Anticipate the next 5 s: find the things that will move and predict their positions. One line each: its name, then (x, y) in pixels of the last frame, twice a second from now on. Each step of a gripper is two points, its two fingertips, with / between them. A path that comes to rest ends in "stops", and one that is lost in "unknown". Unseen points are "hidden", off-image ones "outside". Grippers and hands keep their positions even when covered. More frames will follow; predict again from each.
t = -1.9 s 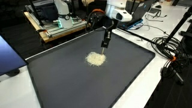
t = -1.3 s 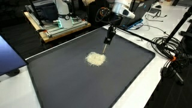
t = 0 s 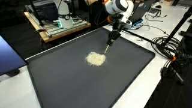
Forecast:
wooden stick: (107, 49) (106, 50) (107, 49) (107, 49) (109, 47) (107, 48) (104, 51) (102, 53) (99, 56) (97, 59) (94, 61)
gripper: (110, 44)/(109, 44) (109, 46)/(109, 45) (110, 46)/(110, 46) (111, 45)/(111, 44) (112, 43)/(111, 42) (110, 44)/(110, 43) (103, 48)/(104, 47) (100, 50)/(101, 49) (96, 54)/(97, 52) (92, 59)/(93, 57) (88, 60)/(89, 58)

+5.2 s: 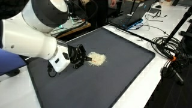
wooden stick: (93, 61) (91, 61) (89, 59) (86, 56) (84, 53) (84, 47) (86, 41) (90, 39) (94, 38) (97, 37) (101, 37)
gripper: (87, 61)/(88, 59) (86, 61)/(86, 59) (85, 61)/(85, 60) (81, 60)/(81, 58) (79, 52)/(79, 50) (79, 45)/(80, 43) (82, 38)/(83, 37) (88, 34)/(89, 33) (93, 31)/(93, 30) (99, 27)/(99, 27) (102, 31)/(102, 31)

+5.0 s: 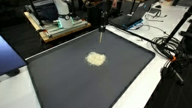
wooden stick: (101, 37) (99, 44) (97, 51) (95, 56) (95, 58) (95, 58) (95, 58) (95, 58) (95, 56) (95, 53) (96, 55)
gripper: (102, 31)/(102, 31) (100, 39)/(100, 39) (98, 46)/(98, 46) (96, 52)/(96, 51) (95, 55)/(96, 54) (95, 55)/(95, 54) (95, 55)/(95, 54) (94, 55)/(95, 54) (95, 52)/(95, 51) (93, 47)/(94, 46) (91, 49)/(92, 48)

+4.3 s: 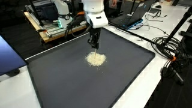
wooden stick: (95, 52) (96, 55) (96, 57) (96, 59) (97, 60) (97, 61) (98, 61) (98, 61) (96, 67) (91, 66) (92, 60)
gripper: (94, 48)/(95, 47) (91, 48)/(92, 46) (92, 53)/(92, 52) (92, 59)/(93, 57) (93, 60)/(93, 58) (93, 61)/(93, 60) (94, 62)/(93, 60) (93, 61)/(93, 59) (92, 65)/(92, 63) (87, 64)/(88, 62) (89, 58)/(90, 57)

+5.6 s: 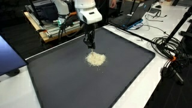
wooden stick: (92, 52) (93, 46) (93, 43) (97, 41) (101, 40) (106, 39) (107, 39) (105, 40) (104, 42) (105, 42) (107, 40)
gripper: (91, 48)/(91, 47) (92, 38)/(93, 37) (92, 39)/(92, 38) (97, 37)/(97, 36) (103, 34)/(103, 34) (109, 34)/(108, 33) (110, 34)/(109, 34) (108, 36)/(107, 36) (107, 38)/(107, 38) (109, 38)/(108, 38) (111, 35)/(110, 35)

